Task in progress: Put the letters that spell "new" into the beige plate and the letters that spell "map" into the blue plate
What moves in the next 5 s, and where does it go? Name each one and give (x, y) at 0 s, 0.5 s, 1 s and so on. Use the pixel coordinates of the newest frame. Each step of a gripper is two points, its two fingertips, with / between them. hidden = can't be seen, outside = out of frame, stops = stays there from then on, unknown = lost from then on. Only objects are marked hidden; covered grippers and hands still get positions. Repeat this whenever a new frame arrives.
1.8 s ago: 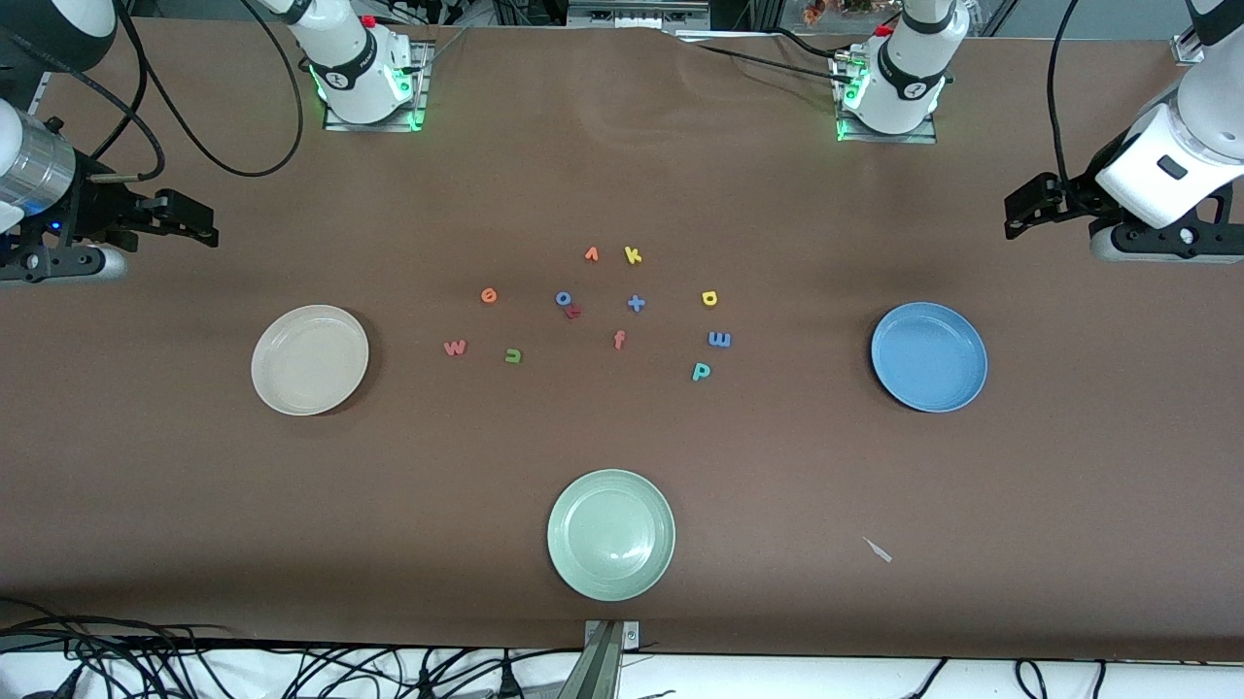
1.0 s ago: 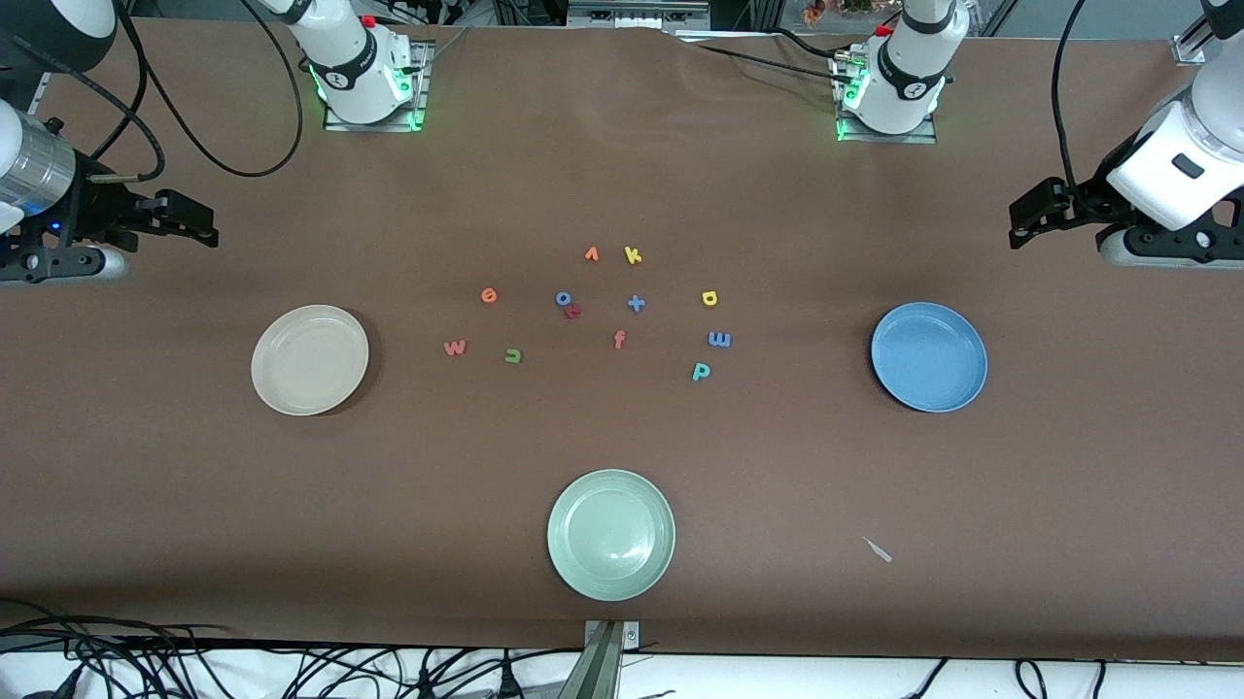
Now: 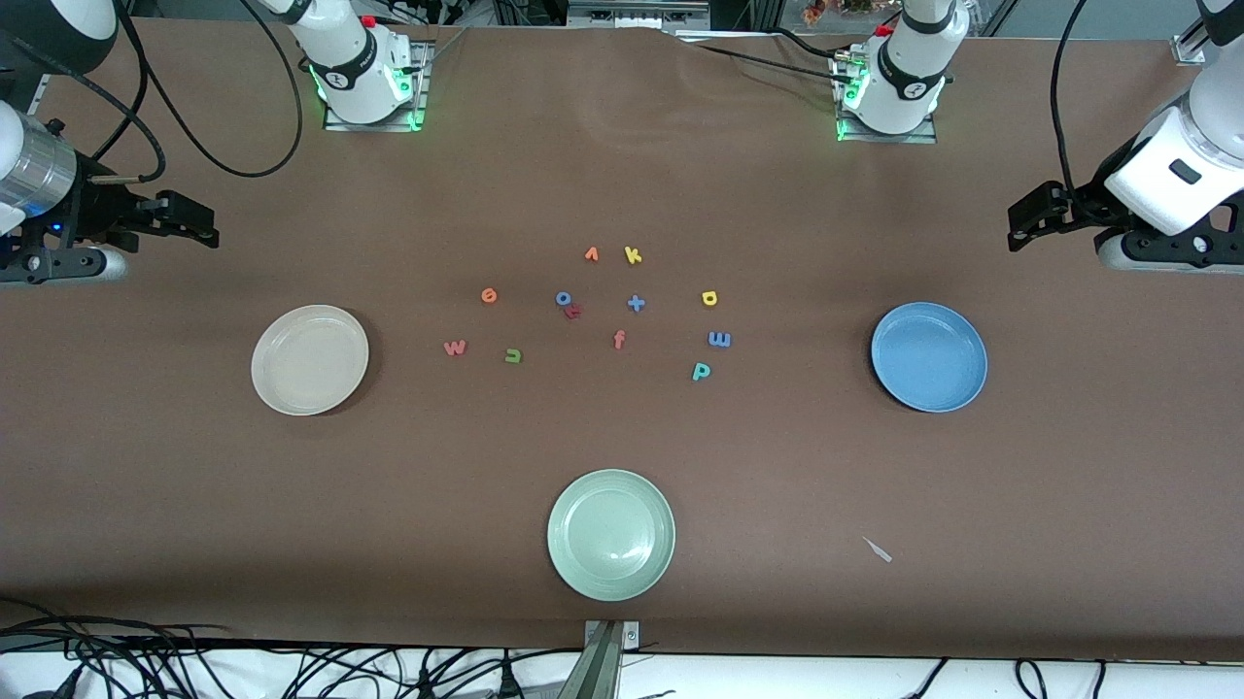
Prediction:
robot's left gripper: (1013, 241)/(1090, 243) (1012, 242)/(1090, 243) (1012, 242)/(1090, 243) (1012, 242)/(1089, 243) (1012, 242)/(1089, 243) (1012, 242)/(1089, 244) (1010, 245)/(1086, 246) (1010, 245)/(1086, 246) (1010, 245)/(1086, 246) (1011, 245)/(1088, 246) (981, 242)/(1055, 246)

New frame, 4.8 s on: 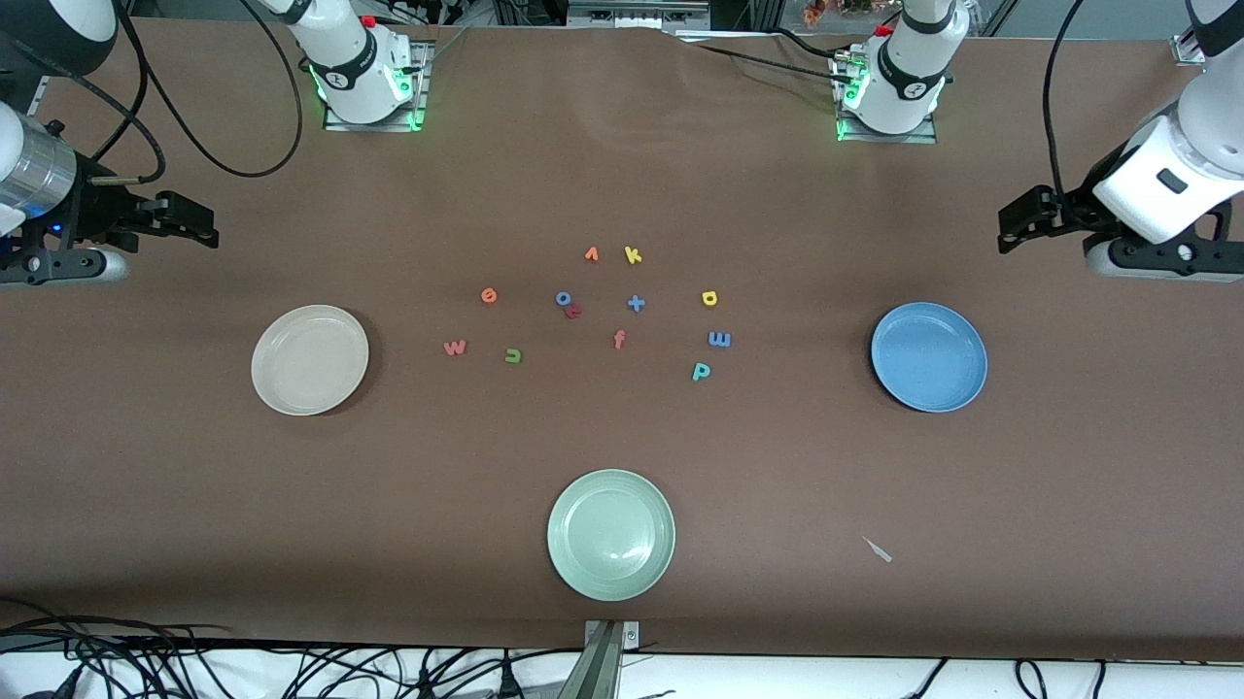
robot's left gripper: (1003, 243)/(1079, 246) (940, 251)/(1009, 257) (830, 322)/(892, 329) (713, 338)/(767, 328) (691, 328)/(740, 331) (694, 324)/(738, 332) (706, 331)/(727, 335) (722, 344)/(742, 348) (847, 359)/(869, 366) (904, 347)/(928, 352) (869, 349)/(921, 364)
robot's right gripper: (140, 246)/(213, 242) (140, 246)/(213, 242) (147, 254)/(218, 250) (252, 310)/(317, 300) (334, 334)/(393, 329) (384, 333)/(436, 330) (425, 329)/(474, 331) (427, 335)/(474, 338) (429, 339)/(471, 341) (433, 345)/(470, 347) (440, 347)/(466, 349)

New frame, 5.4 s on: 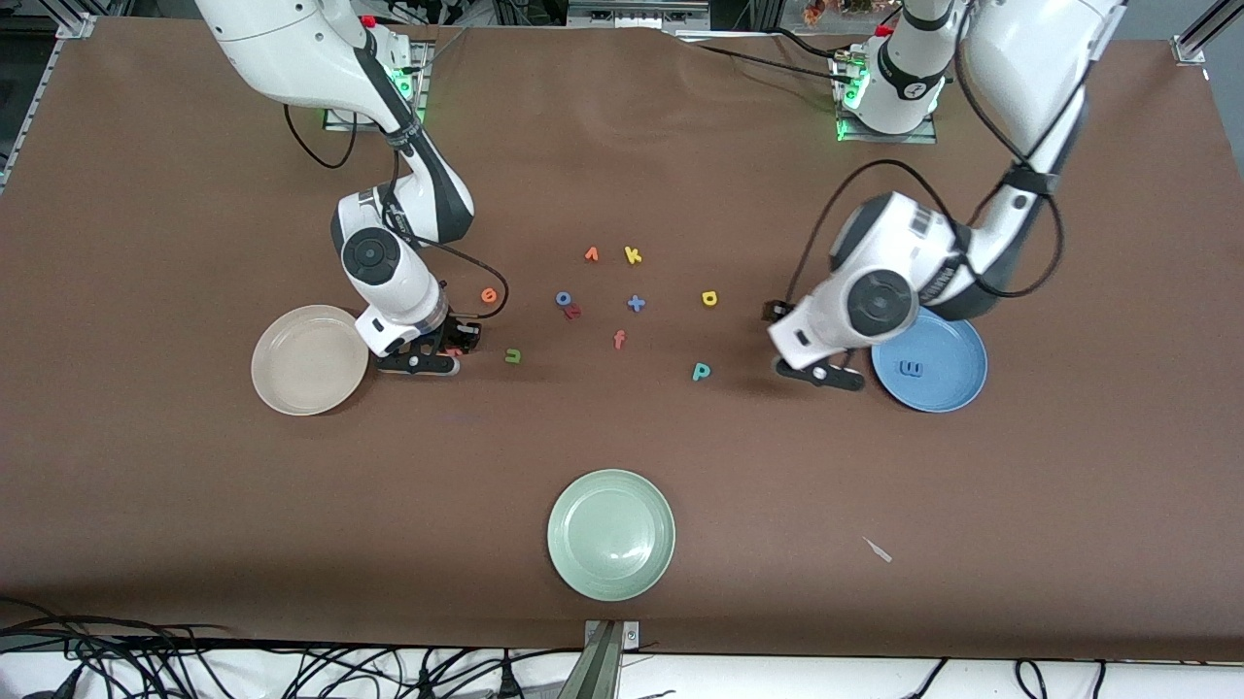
pink letter w: (453, 349) (430, 355) hidden (330, 353) stops
yellow letter a: (709, 297) hidden hidden hidden hidden hidden hidden (902, 344) stops
robot's left gripper: (775, 315)/(827, 324) (687, 290)/(736, 293) (683, 286)/(716, 287) (700, 297)/(713, 297) (796, 316)/(811, 318) (900, 333)/(919, 338) (867, 334)/(919, 350) (767, 347)/(821, 354) (694, 356)/(743, 365) (683, 358)/(727, 366) (695, 369)/(710, 371)
robot's right gripper: (443, 349)/(464, 350) (423, 348)/(444, 350) (339, 351)/(362, 349) (313, 353)/(336, 348) (311, 344)/(362, 338) (374, 324)/(424, 324) (421, 304)/(468, 308) (459, 291)/(504, 295) (466, 294)/(503, 298) (481, 294)/(505, 297) (488, 295)/(504, 297)

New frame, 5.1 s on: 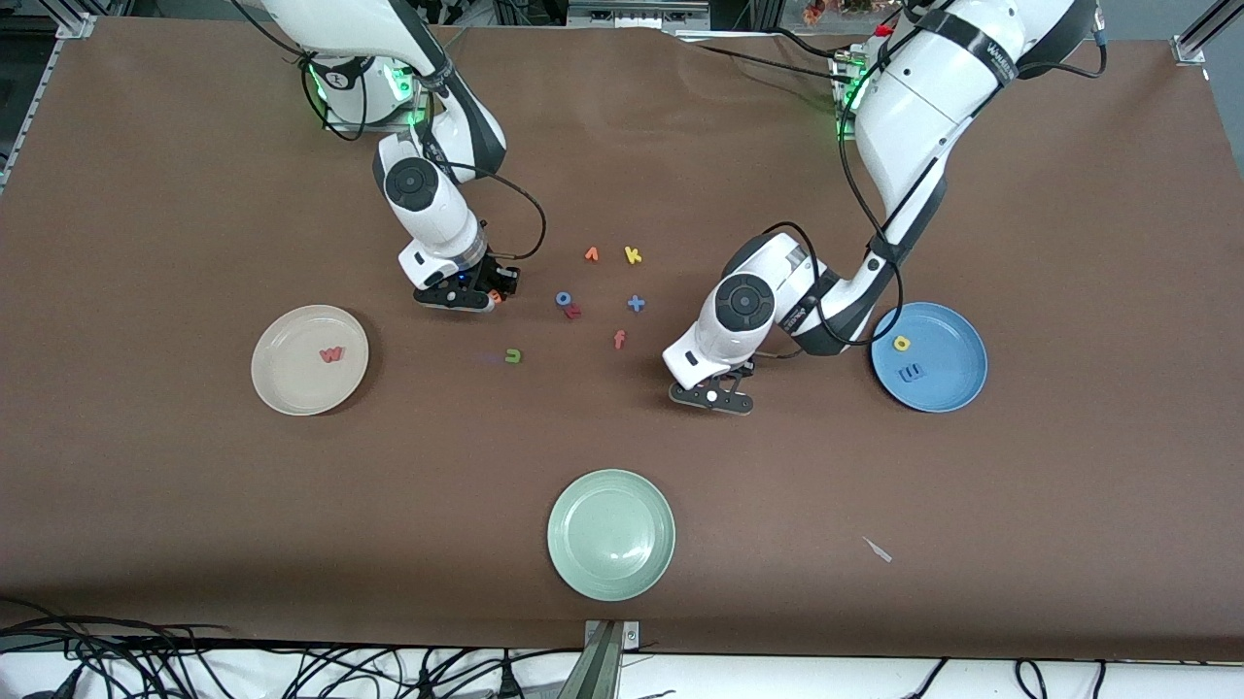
orange letter e: (494, 295) (490, 303) (467, 314) (388, 332) (341, 336) stops
robot's left gripper: (695, 369)/(710, 372) (771, 379)/(787, 383) (899, 369)/(915, 375) (908, 347)/(947, 363) (919, 341)/(979, 368) (980, 323)/(1054, 350) (1010, 325)/(1083, 334) (994, 264)/(1068, 269) stops
robot's right gripper: (487, 295)/(504, 297) (484, 299)/(499, 301) (462, 310)/(479, 313) (374, 331)/(391, 331) (320, 338)/(337, 338) (303, 345)/(338, 345) (302, 348)/(356, 347) (395, 338)/(448, 347) (453, 344)/(502, 360) (489, 346)/(536, 363) (489, 349)/(534, 366)

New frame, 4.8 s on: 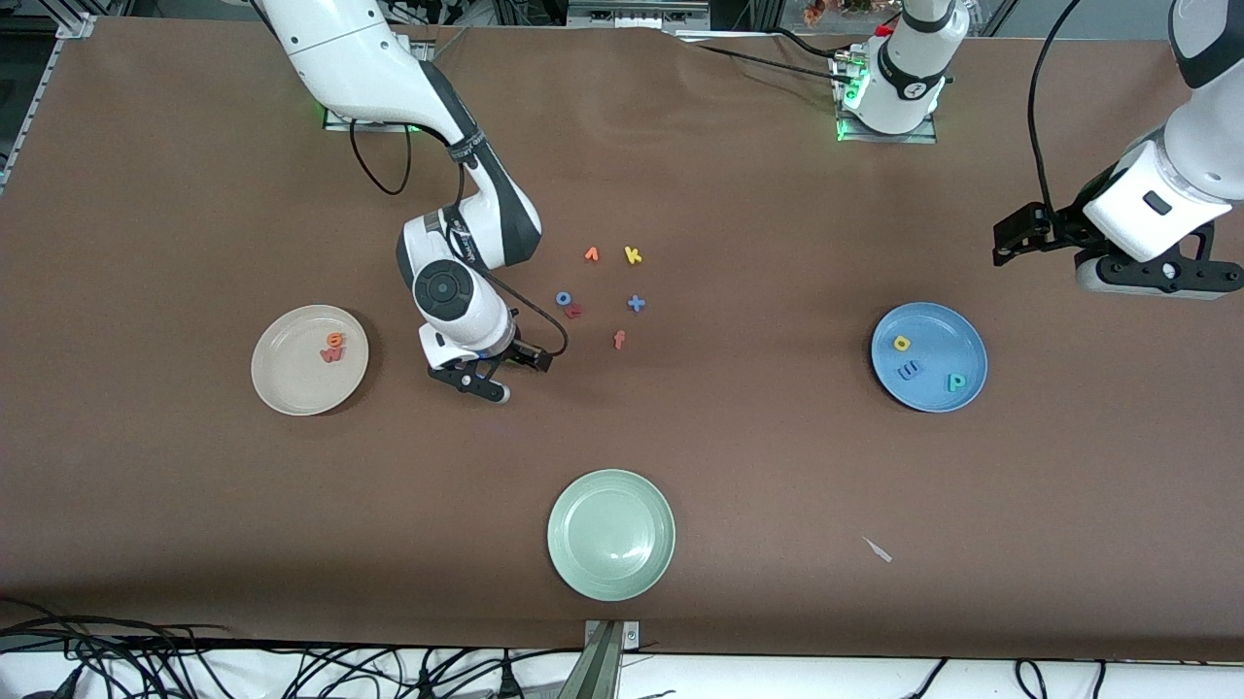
green letter n: hidden hidden (513, 355) (513, 355) (513, 355) (513, 355) (510, 355) (509, 355) (502, 357) (450, 353) (384, 348)
robot's right gripper: (491, 348)/(536, 365) (493, 346)/(535, 362) (498, 342)/(530, 354) (498, 342)/(529, 353) (498, 344)/(526, 353) (500, 347)/(524, 355) (503, 350)/(520, 356) (504, 351)/(518, 356) (502, 350)/(516, 355) (443, 346)/(458, 349) (376, 339)/(392, 339)

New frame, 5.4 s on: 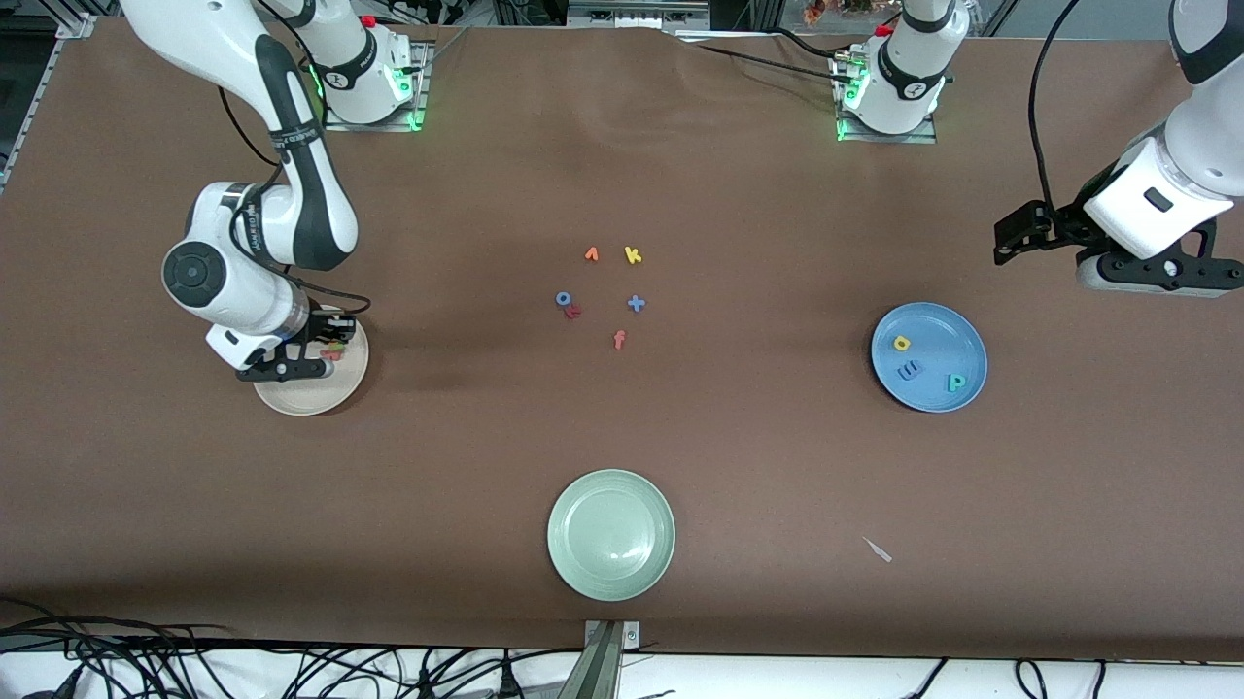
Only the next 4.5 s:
robot's right gripper: (329, 340)/(345, 339) (302, 334)/(349, 331) (303, 317)/(359, 314) (278, 296)/(338, 291) (273, 296)/(333, 287) (218, 287)/(283, 276) (137, 258)/(211, 251) (143, 260)/(216, 253) stops

